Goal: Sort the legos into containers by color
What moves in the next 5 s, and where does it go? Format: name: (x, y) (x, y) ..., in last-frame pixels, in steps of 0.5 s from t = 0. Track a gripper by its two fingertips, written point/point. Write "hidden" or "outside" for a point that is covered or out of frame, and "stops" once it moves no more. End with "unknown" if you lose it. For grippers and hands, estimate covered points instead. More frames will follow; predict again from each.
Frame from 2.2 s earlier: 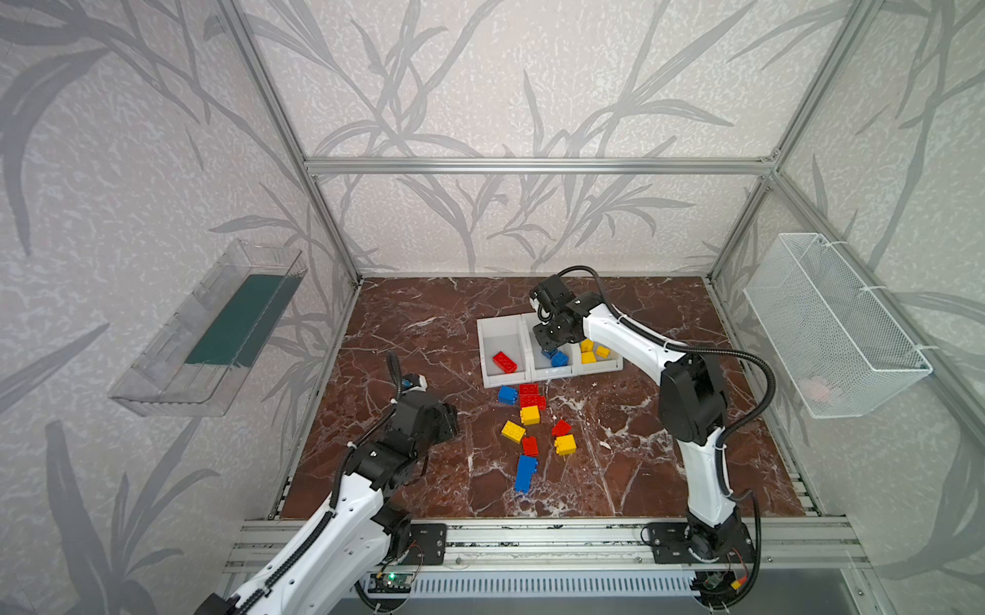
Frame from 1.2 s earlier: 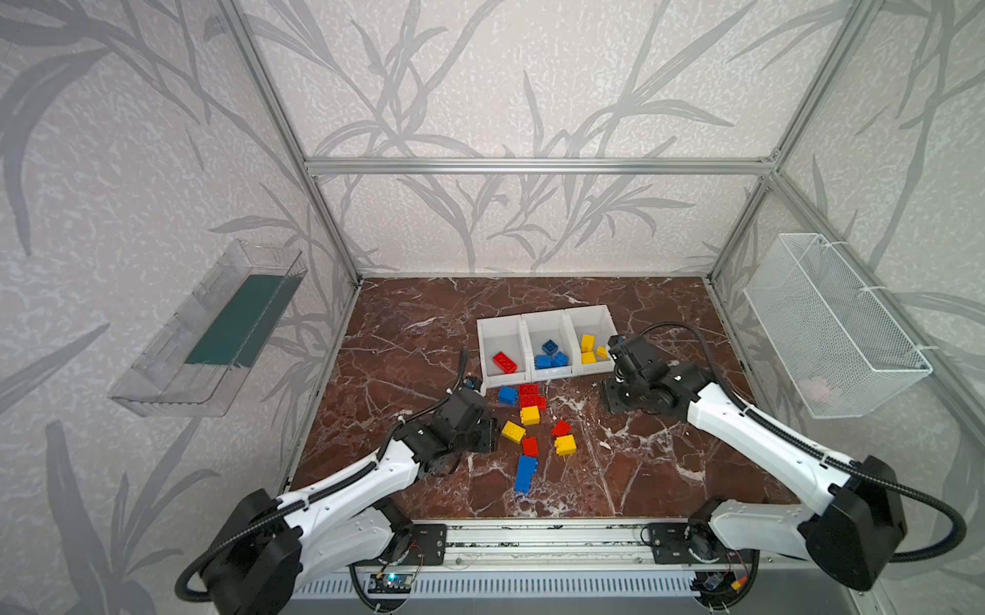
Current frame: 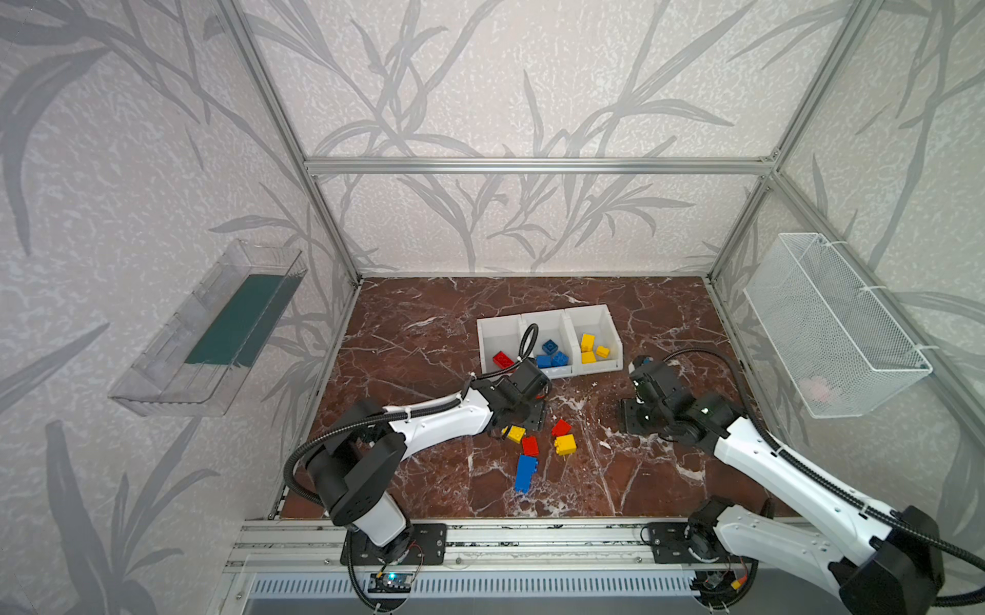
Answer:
left gripper: (537, 404)/(529, 429) (541, 405)/(534, 427) (540, 406)/(533, 427) (541, 408)/(535, 426) (543, 405)/(537, 422) (572, 350)/(564, 369) (597, 324)/(590, 342) (601, 322)/(595, 344) (560, 325)/(554, 349) (505, 360)/(502, 386) (483, 382)/(483, 408)
right gripper: (623, 404)/(626, 430) (622, 403)/(625, 431) (622, 406)/(625, 432) (622, 406)/(625, 432) (624, 406)/(627, 433) (632, 406)/(634, 435) (641, 417)/(643, 447) (643, 424)/(645, 453) (635, 423)/(637, 452) (585, 429)/(591, 457) (557, 432)/(563, 456)

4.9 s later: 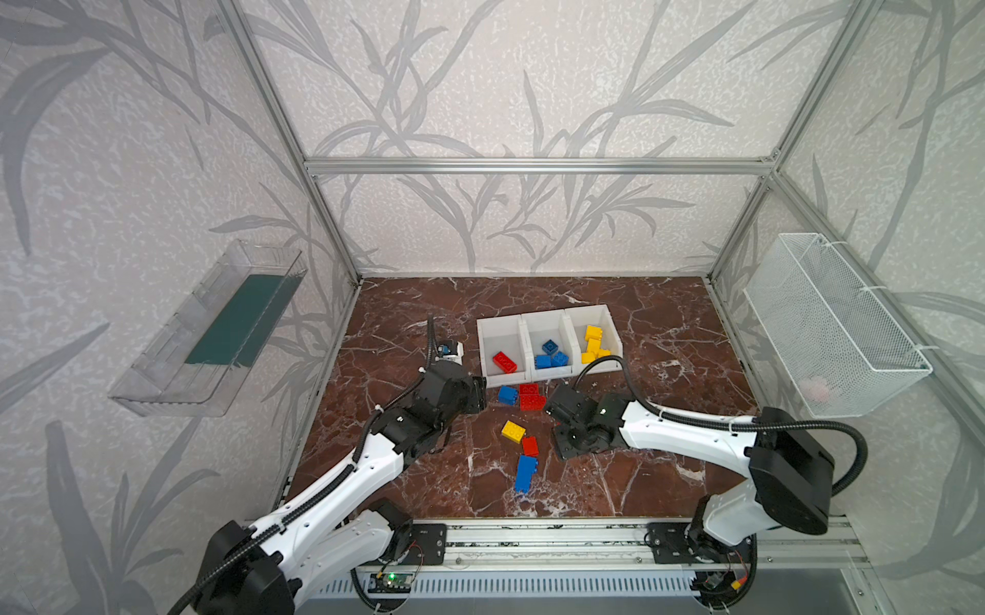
left gripper: (483, 381)/(483, 407) (480, 387)/(480, 414) (477, 392)/(477, 418) (476, 401)/(476, 427) (477, 404)/(476, 430) (494, 416)/(492, 443) (517, 418)/(510, 442) (521, 422)/(512, 442) (520, 424)/(512, 440) (585, 353)/(579, 369) (607, 333)/(599, 349)
right gripper: (557, 432)/(563, 457) (559, 435)/(563, 454) (578, 369)/(582, 387) (589, 320)/(593, 338) (583, 317)/(587, 338) (599, 337)/(602, 361) (635, 392)/(638, 420) (644, 404)/(644, 434) (646, 404)/(646, 435) (646, 412)/(646, 442) (639, 421)/(639, 450)

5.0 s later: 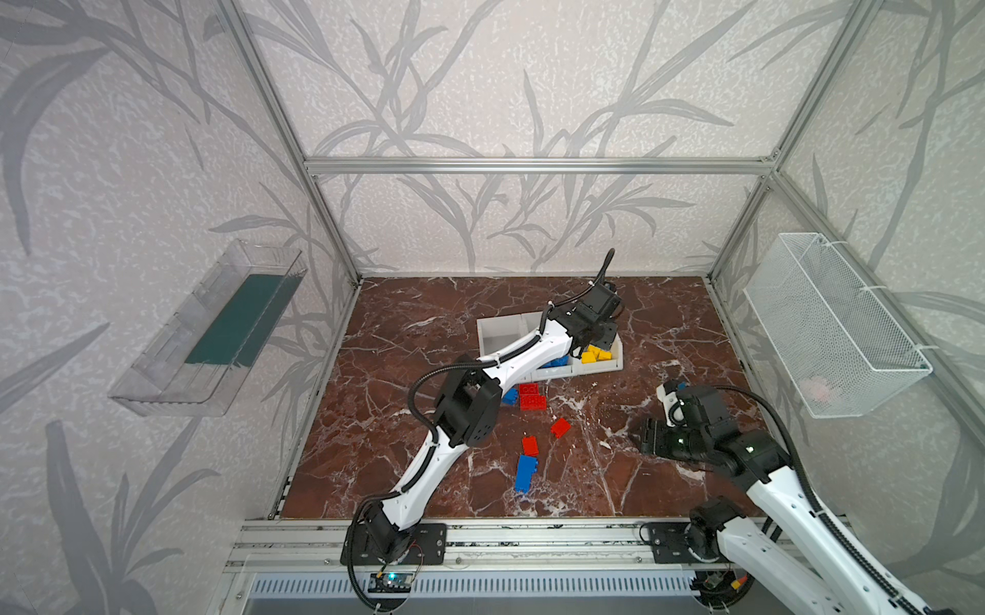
long red brick: (532, 403) (532, 403) (532, 403) (532, 403) (532, 403) hidden hidden hidden hidden hidden (511, 348)
left gripper: (608, 332)/(600, 347) (604, 326)/(596, 347) (570, 334)/(564, 357) (509, 360)/(505, 385) (484, 387)/(483, 413) (482, 393)/(480, 419) (482, 394)/(480, 420) (479, 396)/(479, 422) (480, 398)/(479, 424) (482, 400)/(480, 426) (489, 398)/(485, 424)
right gripper: (639, 421)/(639, 450) (634, 420)/(636, 450) (621, 414)/(625, 443) (580, 405)/(586, 431) (531, 392)/(537, 416) (519, 392)/(524, 414) (519, 395)/(523, 412) (508, 364)/(512, 382) (500, 347)/(505, 367) (493, 336)/(499, 358) (506, 342)/(514, 365)

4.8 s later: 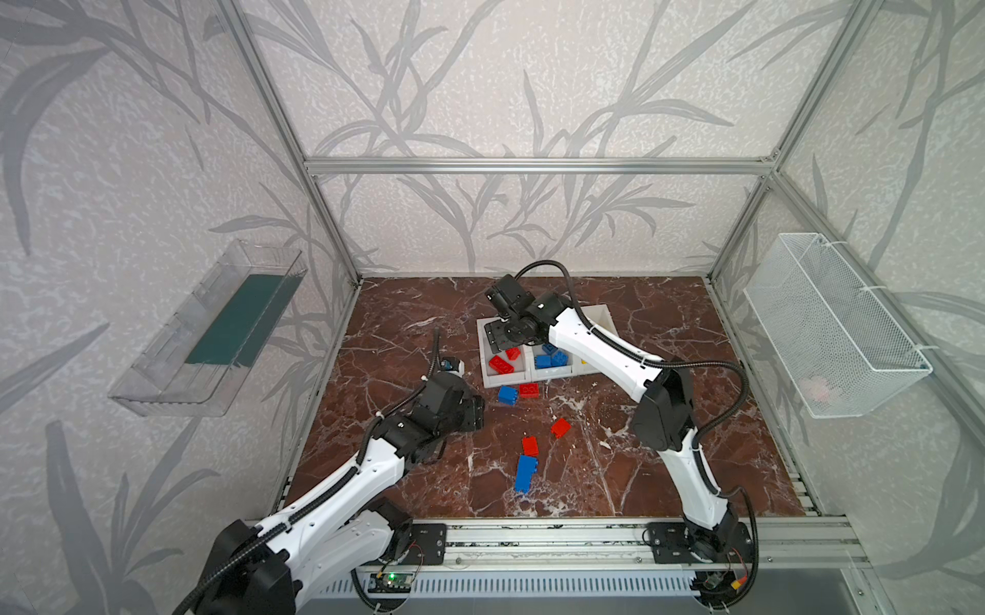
square blue brick: (508, 395) (508, 395) hidden hidden hidden hidden hidden hidden hidden (554, 332) (554, 332)
left gripper: (483, 401)/(480, 427) (500, 391)/(496, 416) (510, 388)/(505, 411) (515, 389)/(509, 409) (520, 391)/(514, 407) (556, 341)/(549, 360) (566, 324)/(559, 344) (559, 326)/(552, 349) (522, 352)/(518, 376) (496, 373)/(493, 397) (493, 378)/(490, 404)
right gripper: (488, 329)/(496, 352) (543, 367)/(549, 392) (576, 386)/(581, 412) (595, 391)/(597, 420) (614, 397)/(614, 427) (620, 398)/(620, 429) (622, 403)/(622, 434) (620, 406)/(620, 437) (590, 416)/(594, 443) (558, 416)/(564, 441) (544, 415)/(550, 437)

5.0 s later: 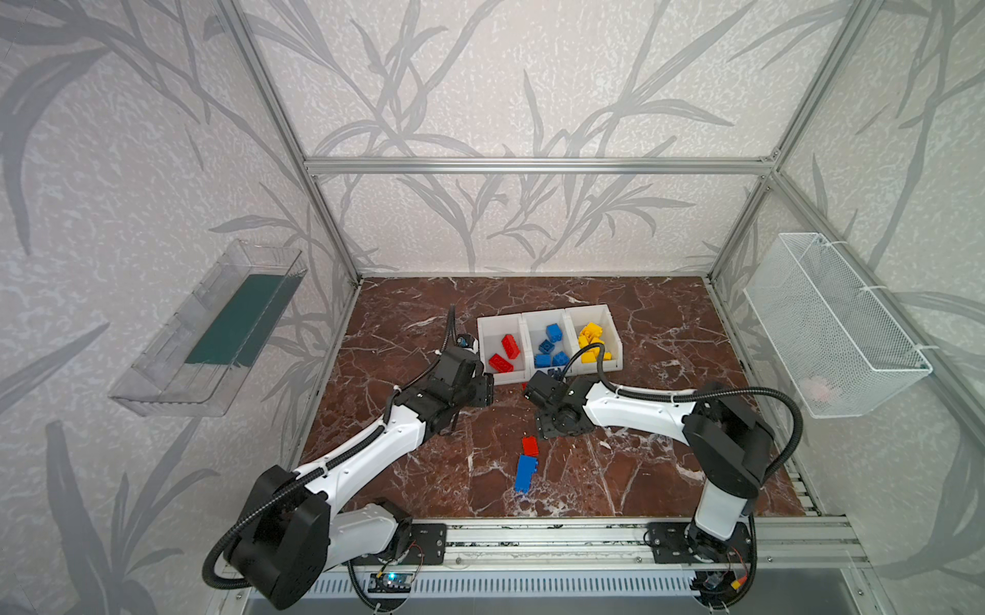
left gripper: (493, 378)/(489, 404) (493, 381)/(489, 406) (494, 382)/(491, 408) (491, 386)/(488, 413) (486, 392)/(483, 418) (488, 401)/(485, 426) (507, 418)/(501, 443) (532, 435)/(523, 459) (541, 435)/(532, 458) (539, 435)/(531, 453) (550, 408)/(543, 424)
right gripper: (543, 415)/(549, 437) (548, 418)/(554, 438) (553, 421)/(558, 438) (535, 396)/(540, 413) (507, 357)/(512, 374) (507, 343)/(513, 366) (544, 348)/(548, 372) (600, 397)/(603, 425) (618, 405)/(618, 434) (623, 409)/(623, 439) (625, 411)/(625, 440)

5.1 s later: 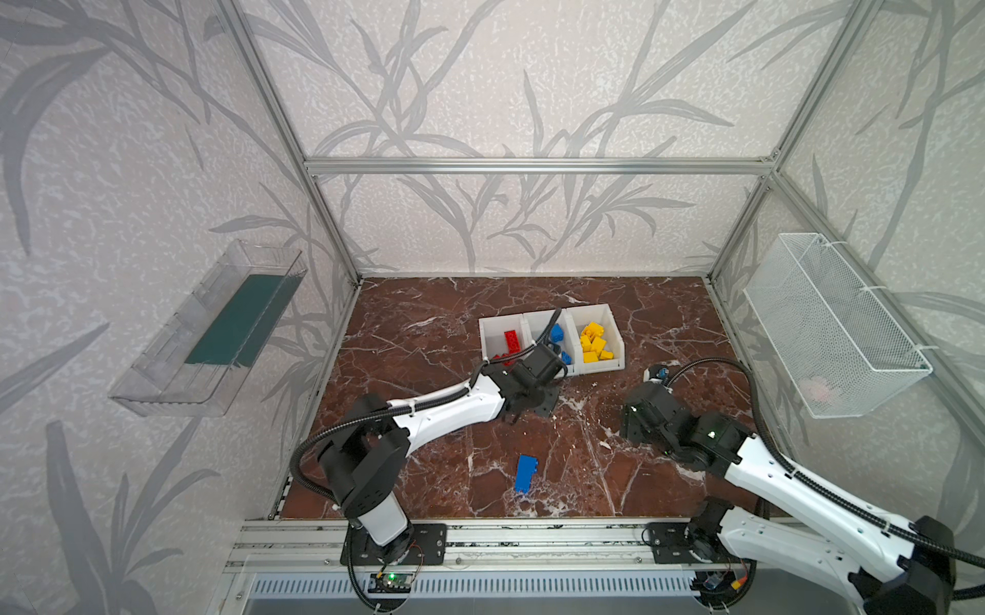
rectangular red brick: hidden (531, 389) (531, 389) (531, 389) hidden hidden hidden hidden hidden hidden (497, 351)
left gripper: (554, 398)/(548, 414) (516, 336)/(511, 354) (517, 331)/(511, 354) (506, 332)/(503, 357) (473, 386)/(473, 412) (466, 400)/(466, 426) (469, 400)/(469, 426) (470, 400)/(470, 426) stops
right gripper: (625, 411)/(625, 440) (623, 409)/(623, 438) (619, 406)/(620, 435) (594, 404)/(597, 432) (528, 400)/(534, 423) (509, 392)/(516, 414) (517, 384)/(522, 404) (518, 389)/(523, 407) (513, 386)/(518, 403) (497, 356)/(503, 375) (493, 341)/(501, 364)

